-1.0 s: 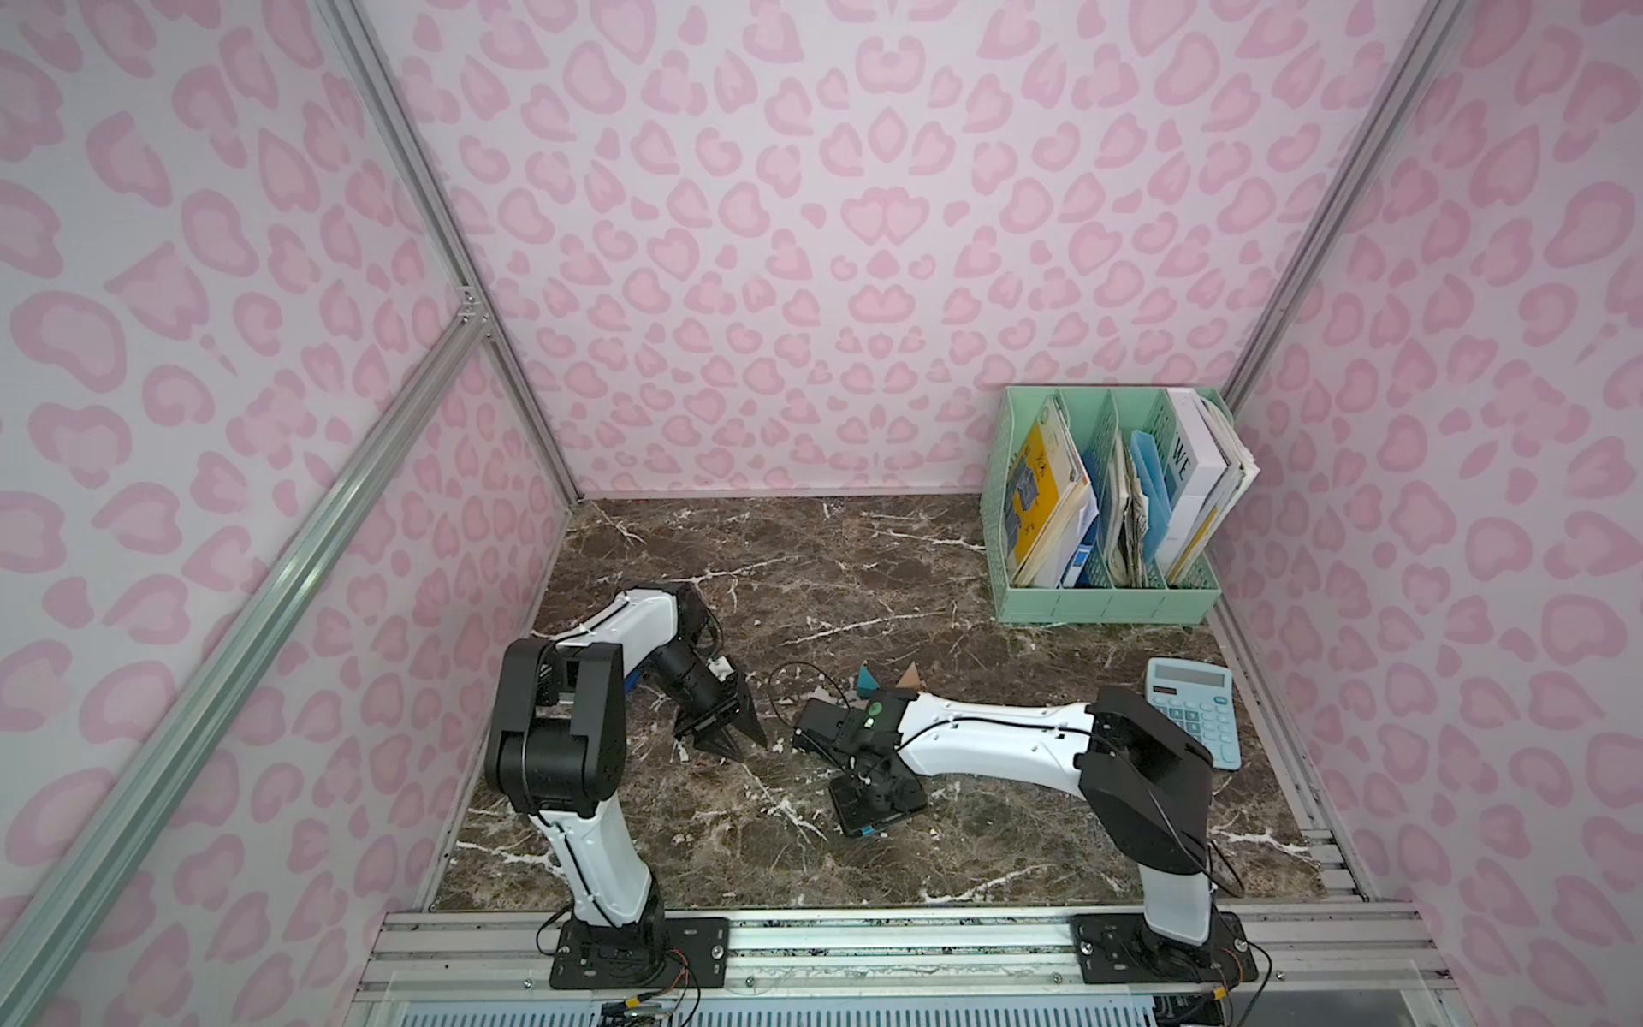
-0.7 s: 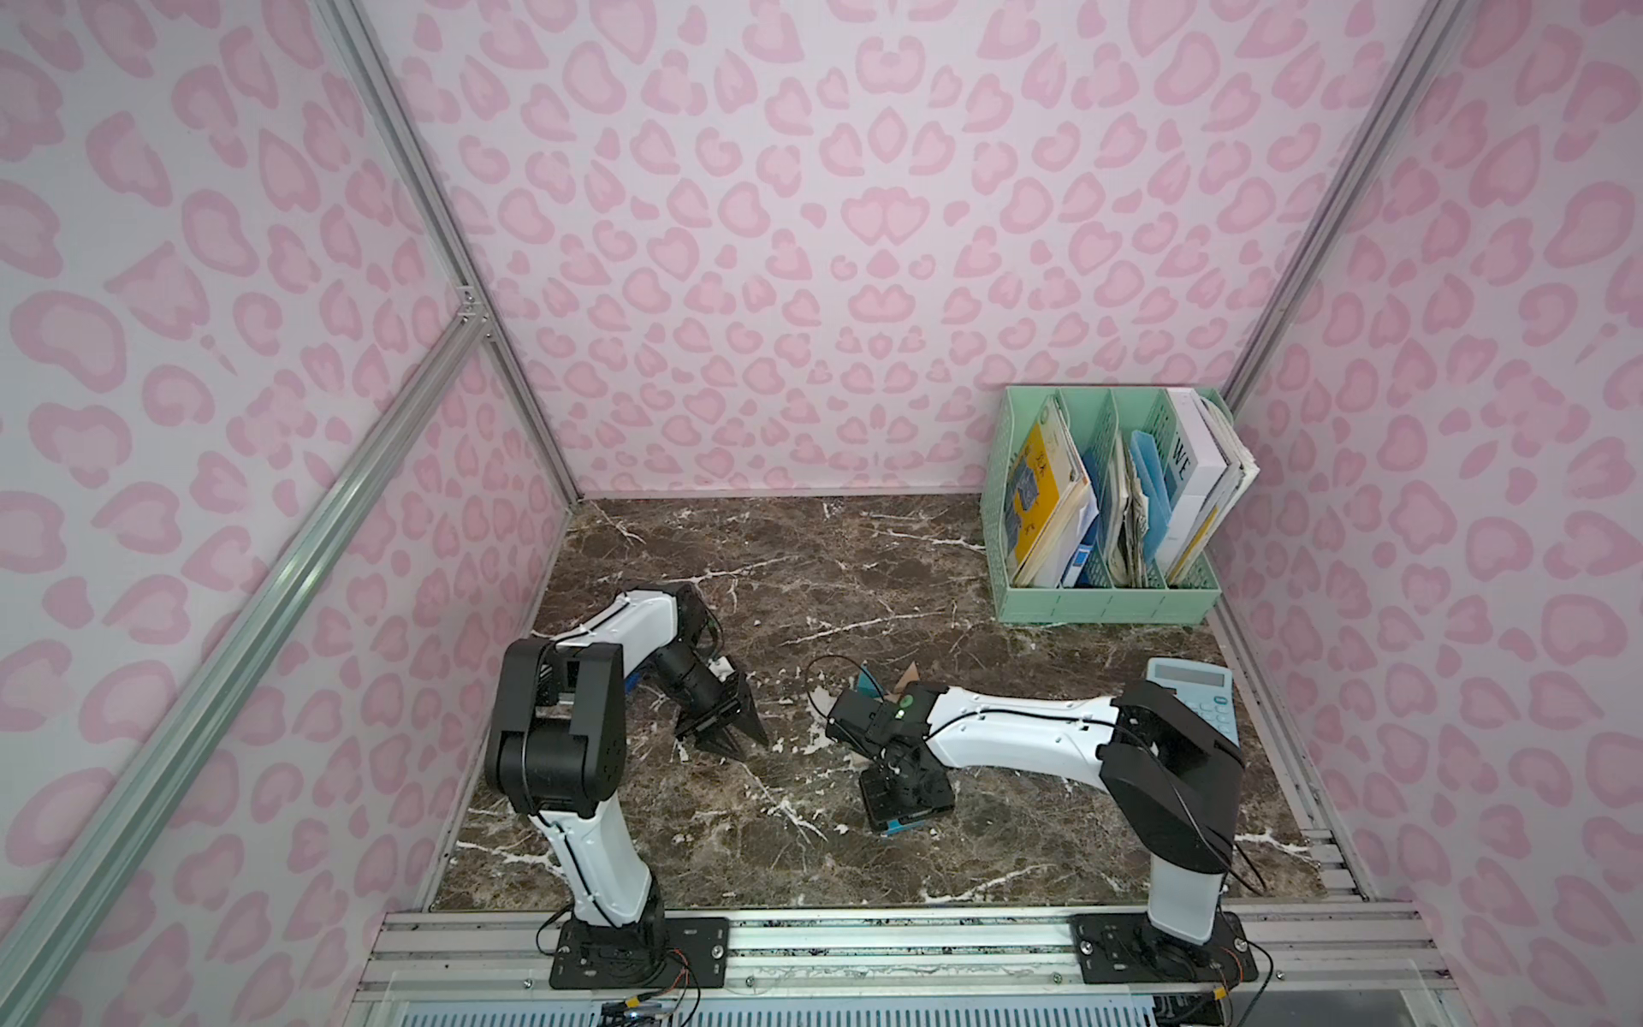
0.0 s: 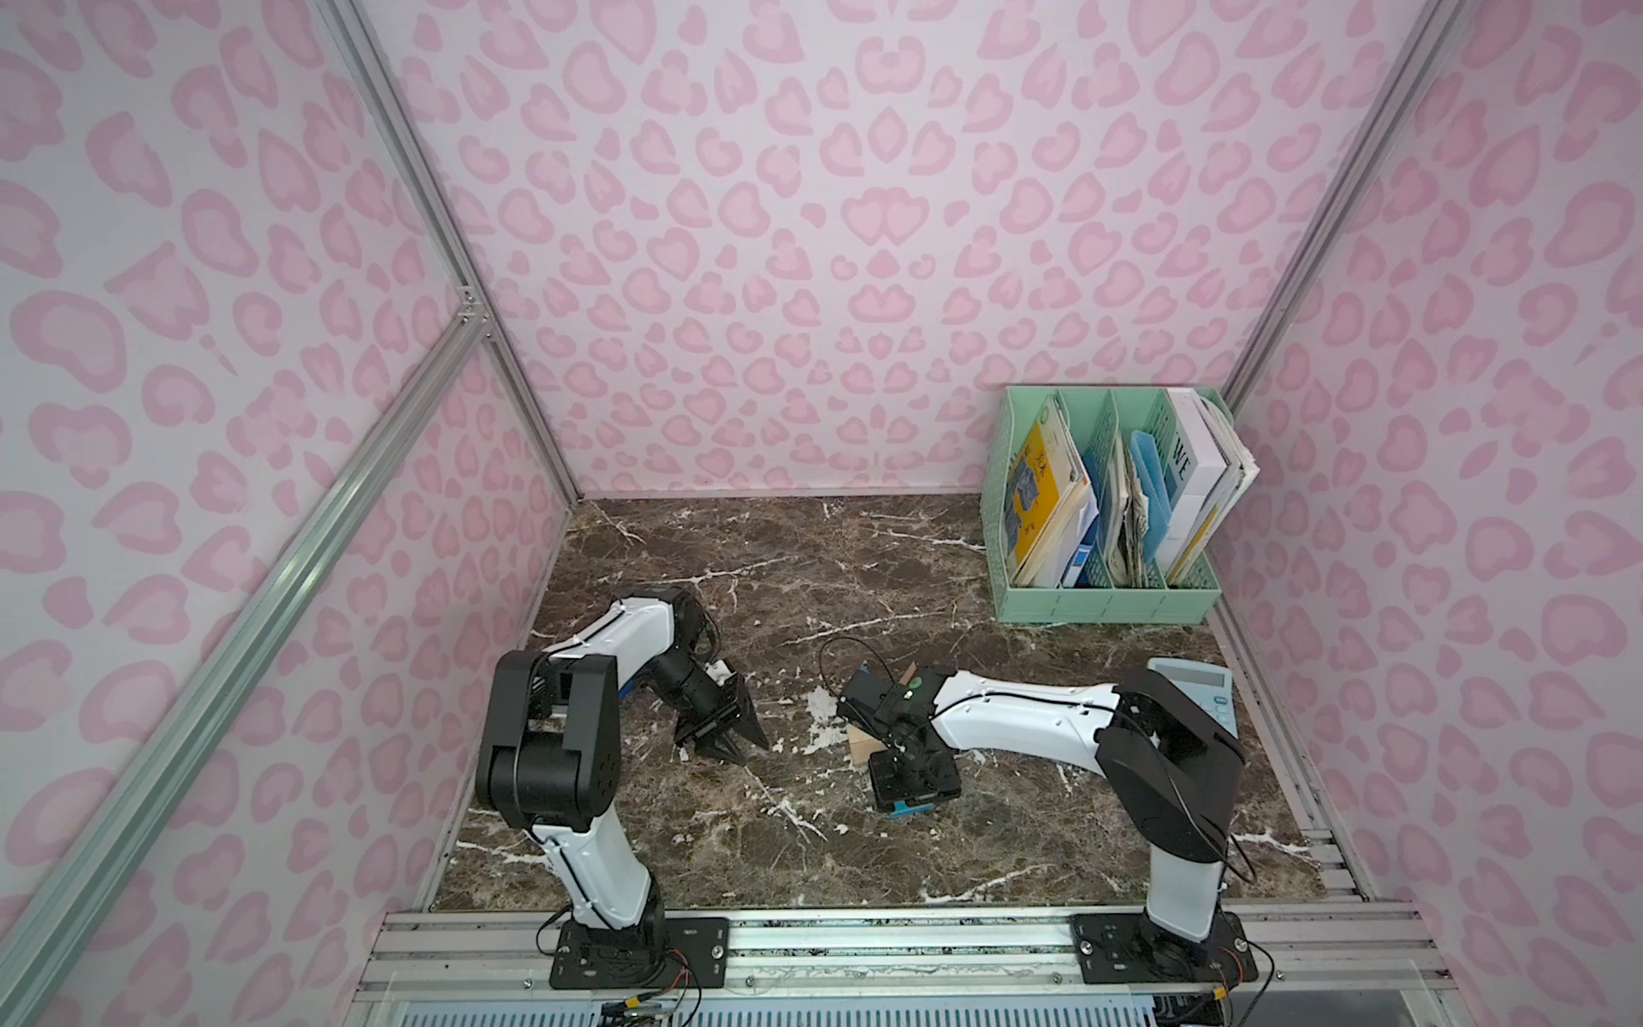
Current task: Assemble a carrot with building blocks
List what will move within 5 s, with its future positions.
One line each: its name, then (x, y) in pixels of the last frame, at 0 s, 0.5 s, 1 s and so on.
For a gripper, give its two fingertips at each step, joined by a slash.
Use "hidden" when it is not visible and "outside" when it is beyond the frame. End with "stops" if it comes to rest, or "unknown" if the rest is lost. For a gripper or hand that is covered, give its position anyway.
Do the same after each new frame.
robot's left gripper: (746, 762)/(766, 748) (746, 762)/(766, 747) (746, 762)/(766, 747) (734, 730)/(784, 697) (711, 657)/(756, 628) (667, 642)/(723, 635) (652, 636)/(707, 629) (653, 616)/(707, 609) (672, 681)/(718, 663) stops
robot's right gripper: (889, 806)/(929, 798) (891, 796)/(931, 788) (883, 796)/(934, 785) (968, 609)/(1027, 627) (1065, 616)/(1122, 626) (1091, 647)/(1151, 650) (1090, 626)/(1155, 626) (845, 630)/(890, 597) (839, 683)/(874, 666) stops

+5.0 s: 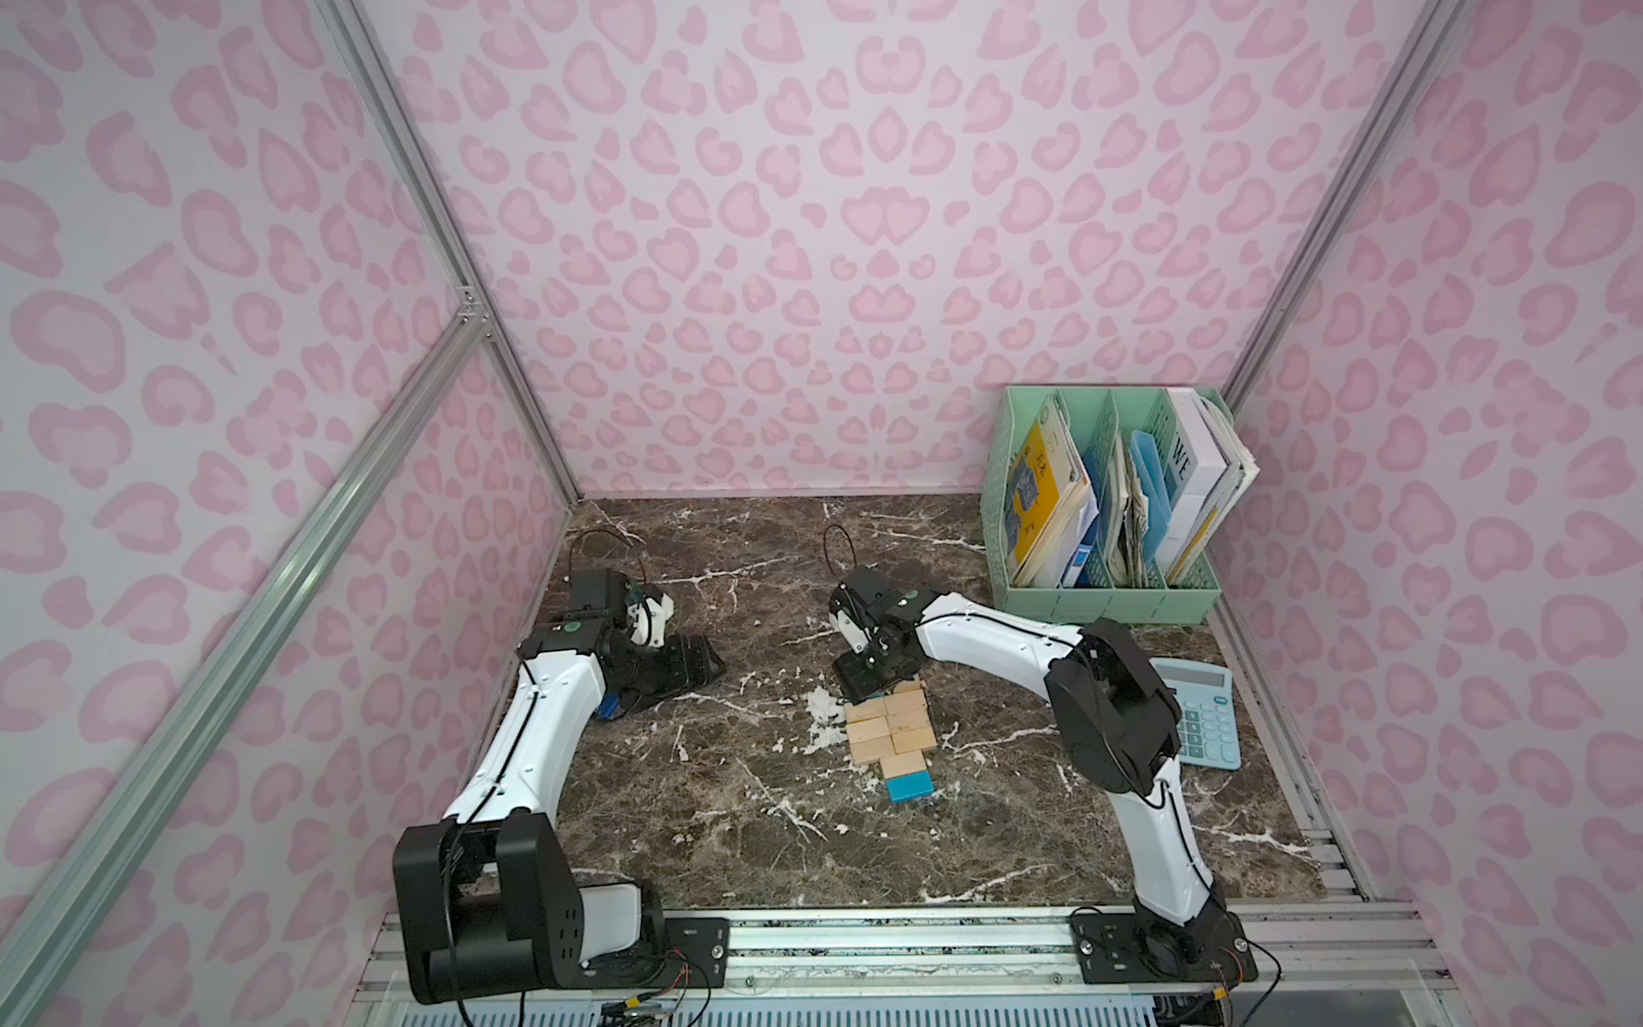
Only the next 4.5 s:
robot's left gripper: (677, 688)/(723, 670) (678, 687)/(724, 668) (678, 687)/(724, 669) (678, 687)/(724, 669) (678, 689)/(724, 672) (677, 692)/(723, 674) (670, 696)/(727, 675) (630, 657)/(690, 647) (617, 658)/(674, 645) (651, 633)/(709, 630)
robot's right gripper: (844, 693)/(878, 675) (844, 692)/(874, 676) (851, 692)/(871, 681) (849, 690)/(864, 682) (845, 689)/(859, 680) (840, 693)/(854, 684) (818, 673)/(869, 641) (1094, 631)/(1159, 640) (1127, 664)/(1192, 678) (1080, 634)/(1143, 633)

